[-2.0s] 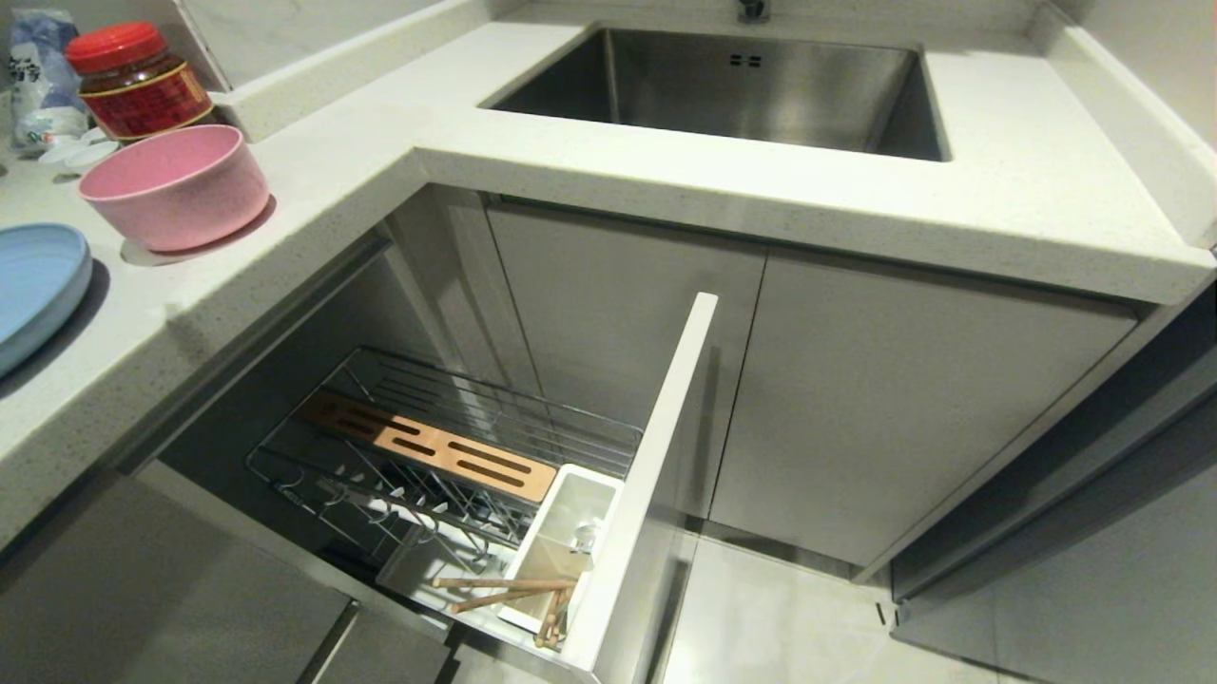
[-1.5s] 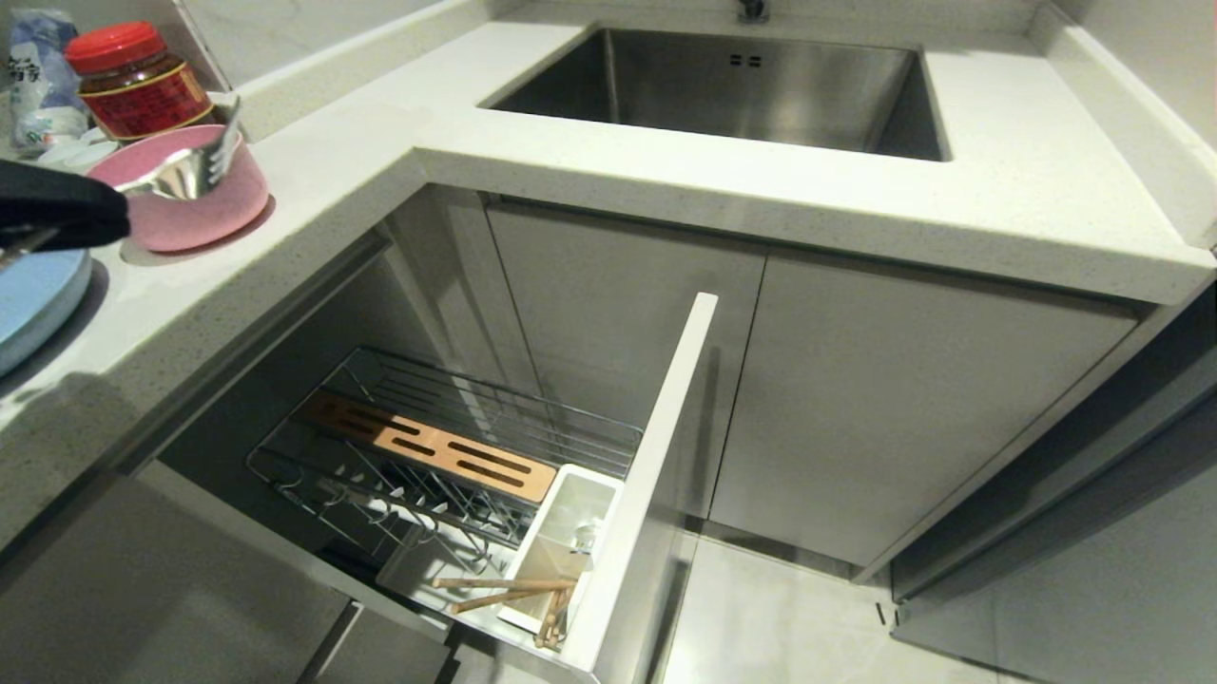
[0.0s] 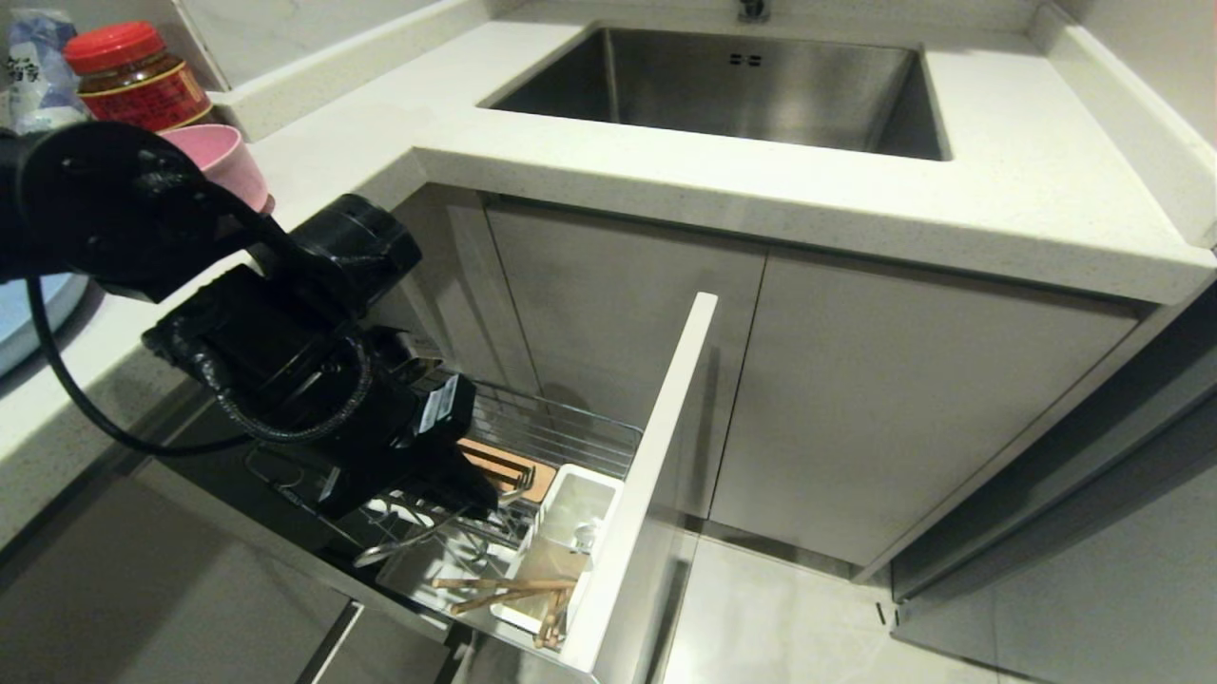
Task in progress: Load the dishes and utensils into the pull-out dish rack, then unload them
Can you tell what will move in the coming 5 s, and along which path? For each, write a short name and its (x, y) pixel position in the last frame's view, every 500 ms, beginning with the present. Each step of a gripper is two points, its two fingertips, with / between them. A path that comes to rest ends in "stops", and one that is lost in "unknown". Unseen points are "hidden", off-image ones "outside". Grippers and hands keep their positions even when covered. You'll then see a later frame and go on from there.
metal fork: (491, 509) (526, 509) (549, 519) (570, 530) (573, 540) stops
robot's left gripper: (485, 510)/(489, 508) (515, 526)/(518, 524) (547, 533)/(550, 531) (566, 526)/(569, 525) (571, 526)/(573, 525) (547, 533)/(586, 513) (518, 514)/(587, 476) (487, 435)/(488, 434) (226, 262)/(228, 261) outside (54, 102)/(179, 97)

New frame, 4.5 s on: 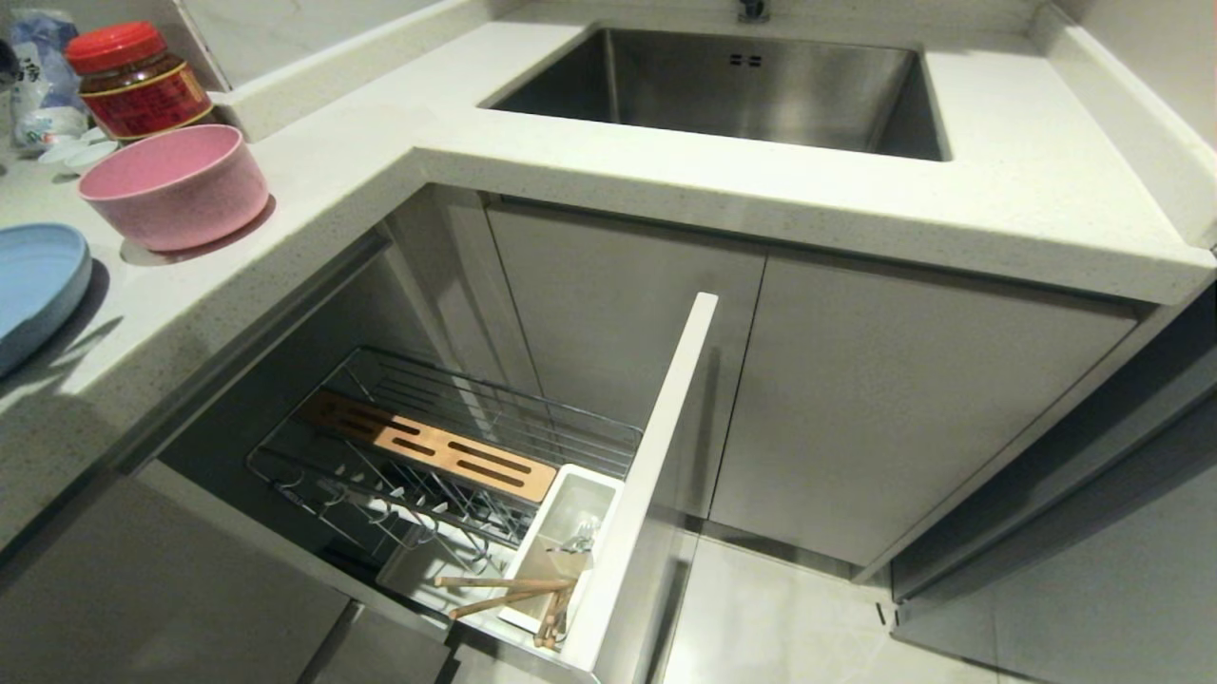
pink bowl: (177, 188) (177, 188) (177, 188) (177, 188) (165, 183) (153, 177) (36, 32) hidden (32, 161) (226, 267) (393, 332)
robot's left gripper: outside (67, 107)/(192, 103) (153, 148)/(278, 153) (184, 158)/(305, 165) (210, 169)/(289, 173) (232, 153)/(238, 153) outside outside outside (235, 163)/(233, 154) (406, 257)/(407, 252)

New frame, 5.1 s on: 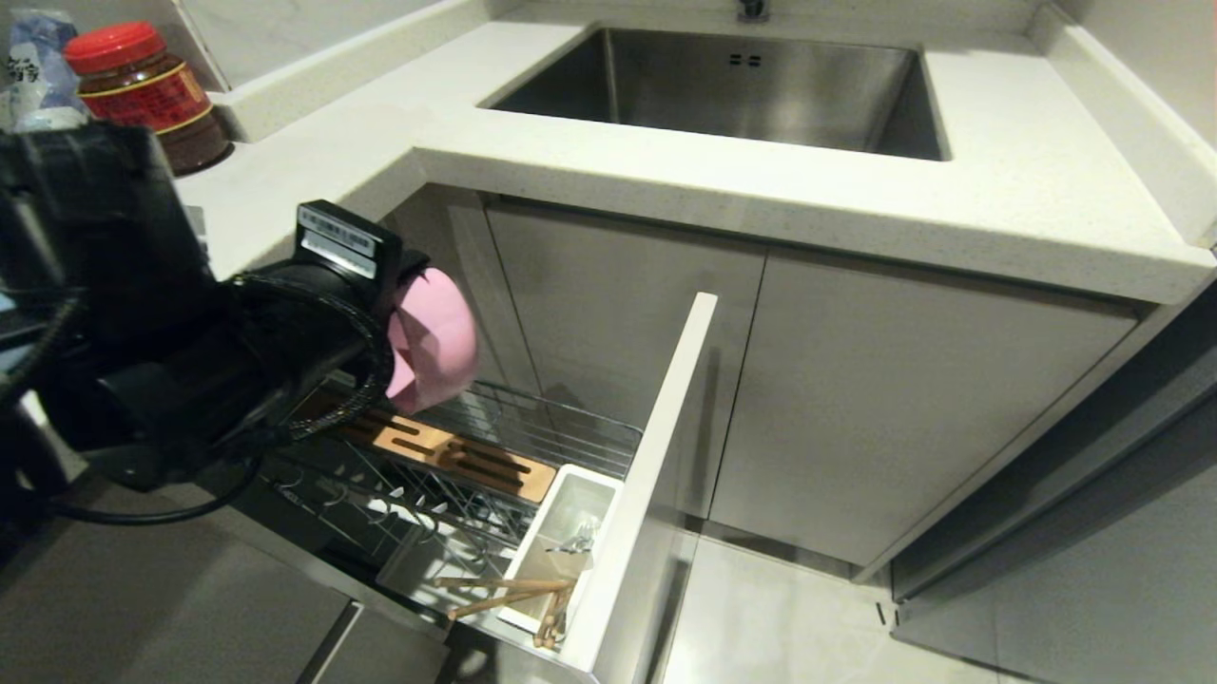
pink bowl: (415, 340) (487, 383) (525, 393) (531, 388) (532, 396) (532, 403) (533, 410) (534, 418) stops
robot's left gripper: (421, 267)/(422, 262) (493, 322)/(494, 318) (527, 338)/(528, 334) (533, 340)/(534, 337) (530, 350)/(530, 347) (526, 360)/(526, 356) (522, 366)/(522, 363) (522, 382)/(522, 365) (529, 409)/(534, 354) (496, 415)/(511, 363) (394, 331)/(395, 330)

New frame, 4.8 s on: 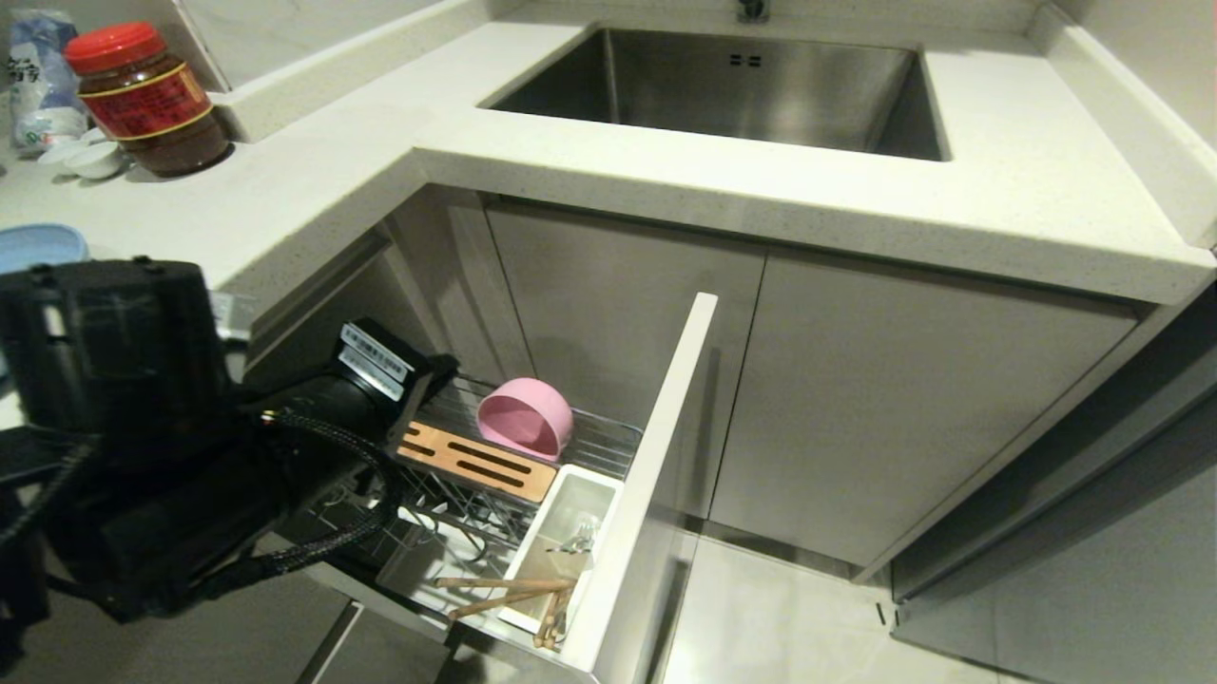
blue plate: (23, 296) (23, 296) (23, 296) (23, 296) (23, 296) (23, 296) (23, 296) (24, 299) hidden hidden (2, 152)
robot's left gripper: (451, 369)/(453, 367) (284, 266)/(286, 266) outside outside outside/(28, 251) outside/(119, 247) outside/(170, 268) (47, 287)/(134, 272) (68, 254)/(77, 253) outside outside

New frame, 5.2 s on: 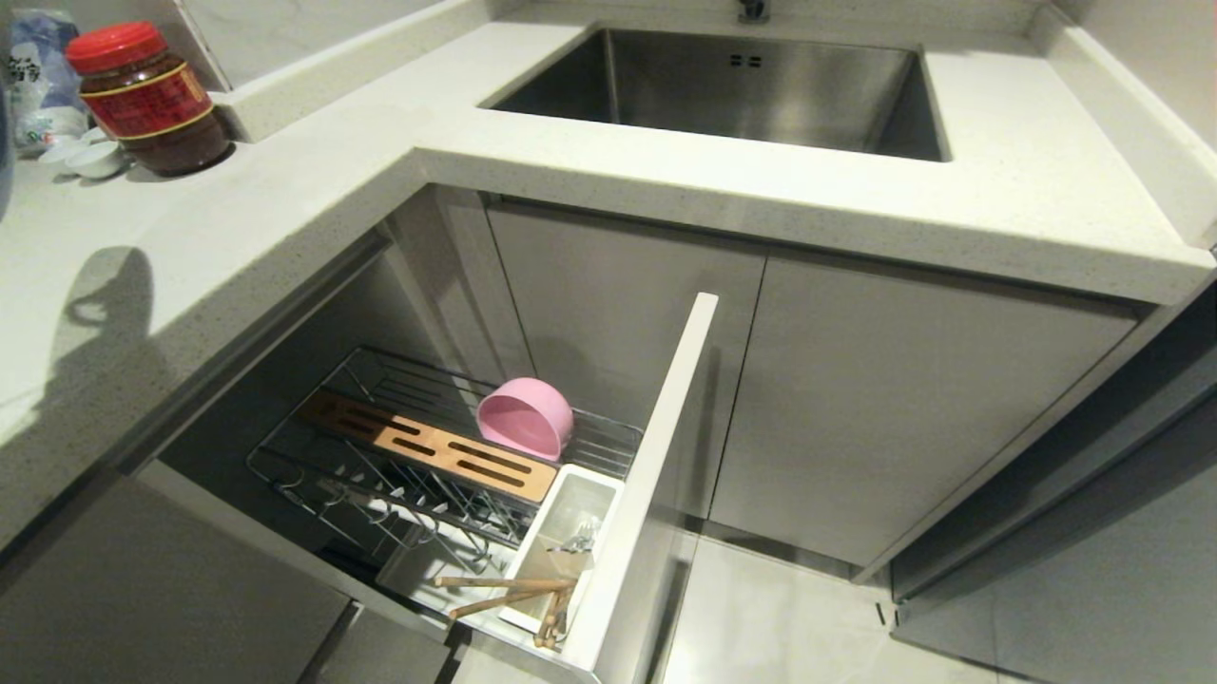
blue plate: (2, 152) (129, 120) (270, 282) (341, 356) (394, 421) (430, 463) (428, 464) (410, 478) (410, 466) (410, 453) (382, 378)
robot's left gripper: outside outside (256, 125)/(256, 121) (264, 198)/(264, 194) (343, 309)/(343, 306) (375, 369)/(376, 366) (376, 366)/(376, 364) (377, 382)/(377, 380) (379, 419)/(379, 417) (376, 407)/(376, 405) (309, 282)/(309, 280)

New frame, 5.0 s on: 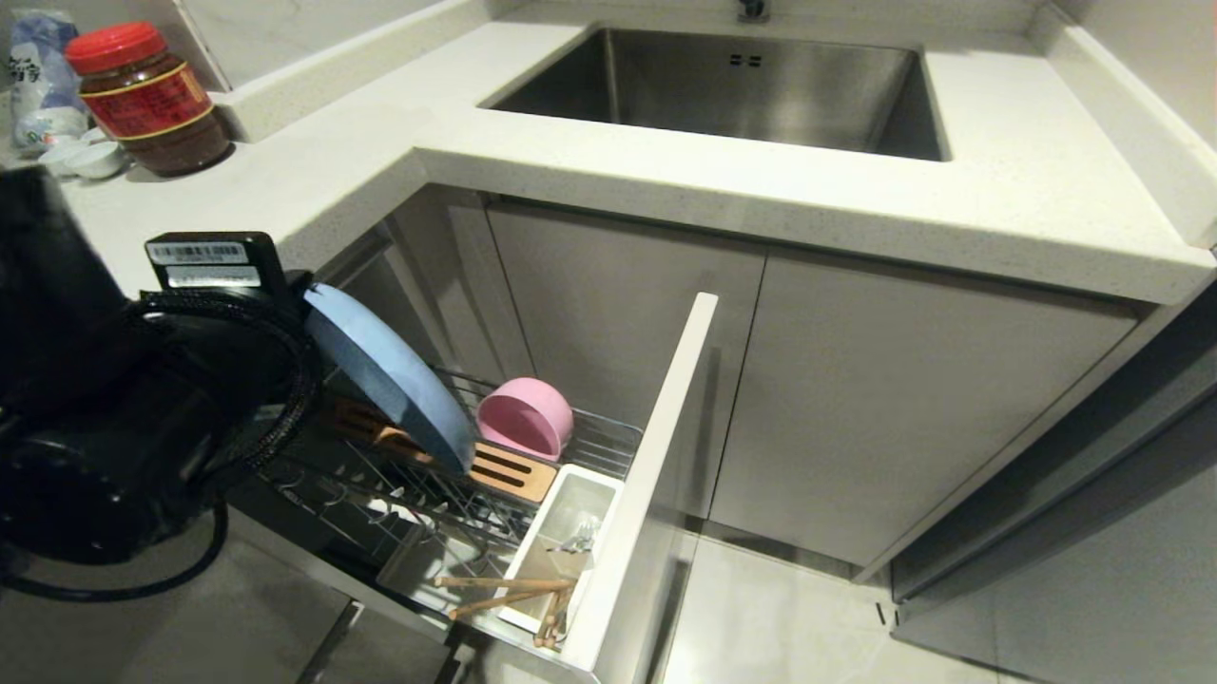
blue plate: (382, 378) (391, 414) (415, 436) (428, 454) (436, 465) (441, 473) (441, 481) stops
robot's left gripper: (309, 282)/(309, 280) (318, 318)/(317, 316) (346, 352)/(345, 350) (361, 377)/(361, 375) (369, 392)/(368, 390) (382, 408)/(383, 406) (385, 427)/(386, 420) (367, 464)/(378, 396) (331, 469)/(348, 389) (152, 256)/(152, 253) outside

